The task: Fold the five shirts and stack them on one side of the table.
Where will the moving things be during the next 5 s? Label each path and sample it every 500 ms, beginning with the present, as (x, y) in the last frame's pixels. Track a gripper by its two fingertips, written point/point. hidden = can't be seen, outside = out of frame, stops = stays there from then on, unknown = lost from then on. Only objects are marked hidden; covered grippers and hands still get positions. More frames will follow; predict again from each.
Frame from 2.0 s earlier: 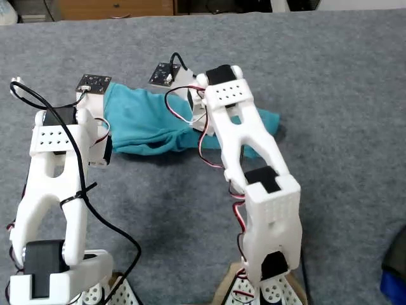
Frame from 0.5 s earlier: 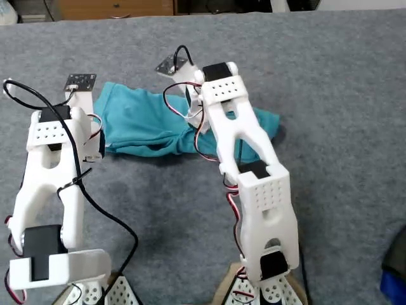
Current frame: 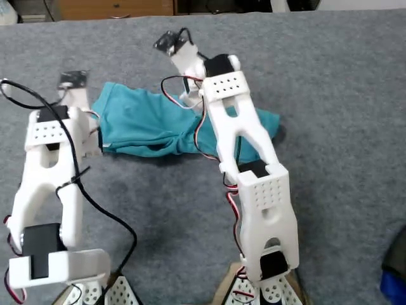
teal shirt: (179, 126) (179, 126) (179, 126) (172, 126) (163, 126) (185, 128) (200, 128) (209, 128) stops
left gripper: (85, 144)/(97, 142) (75, 128)/(95, 121) (90, 124)/(112, 115) (91, 123)/(102, 118) (89, 116)/(93, 114) (158, 108)/(163, 108) (205, 112)/(210, 112) (227, 111)/(239, 109) (202, 99)/(222, 95) (163, 94)/(178, 90) (157, 98)/(168, 94)
right gripper: (207, 102)/(190, 109) (277, 73)/(259, 76) (289, 72)/(272, 74) (289, 72)/(272, 74) (298, 71)/(281, 72) (336, 77)/(320, 74) (345, 79)/(329, 75) (345, 79)/(329, 75) (321, 78)/(304, 75) (277, 84)/(262, 84) (256, 104)/(245, 105)

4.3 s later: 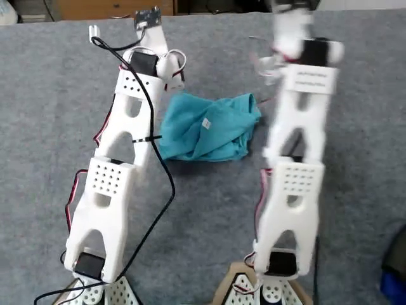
teal shirt: (209, 128) (208, 130) (208, 131) (208, 132) (212, 134) stops
left gripper: (166, 93)/(181, 88) (159, 97)/(172, 92) (153, 100)/(162, 97) (148, 104)/(155, 101) (150, 106)/(157, 104) (152, 108)/(158, 106) (154, 109)/(161, 107) (159, 112)/(165, 110) (163, 114)/(170, 113) (168, 116)/(174, 115) (169, 116)/(175, 116)
right gripper: (285, 76)/(268, 76) (264, 96)/(251, 97) (243, 115)/(234, 117) (229, 129)/(224, 132) (243, 122)/(238, 125) (245, 127)/(240, 129) (240, 136)/(235, 139) (242, 138)/(237, 141) (244, 140)/(239, 143) (248, 159)/(243, 162) (258, 155)/(252, 156)

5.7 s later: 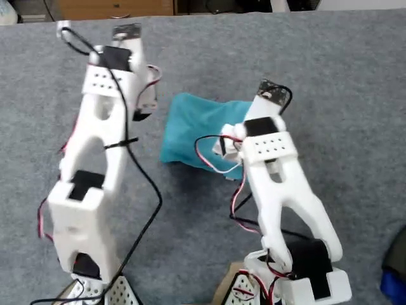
teal shirt: (214, 136) (214, 136) (219, 129) (265, 117) (364, 122) hidden hidden hidden hidden hidden hidden
left gripper: (133, 120)/(139, 119) (112, 127)/(119, 126) (110, 125)/(116, 124) stops
right gripper: (233, 156)/(222, 149) (228, 166)/(211, 152) (234, 151)/(230, 147) (280, 131)/(277, 127) (369, 131)/(366, 126) outside outside outside outside outside outside

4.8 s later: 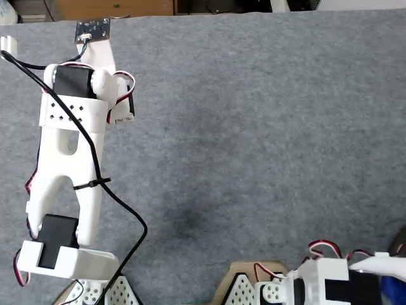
left gripper: (108, 123)/(114, 123) (108, 122)/(114, 121) (101, 121)/(108, 120) (78, 172)/(84, 170) (78, 203)/(85, 201) (82, 207)/(89, 206) stops
right gripper: outside outside (379, 166)/(375, 163) (283, 175)/(278, 175) (272, 202)/(267, 203) (269, 213)/(264, 215) (270, 220)/(264, 222) stops

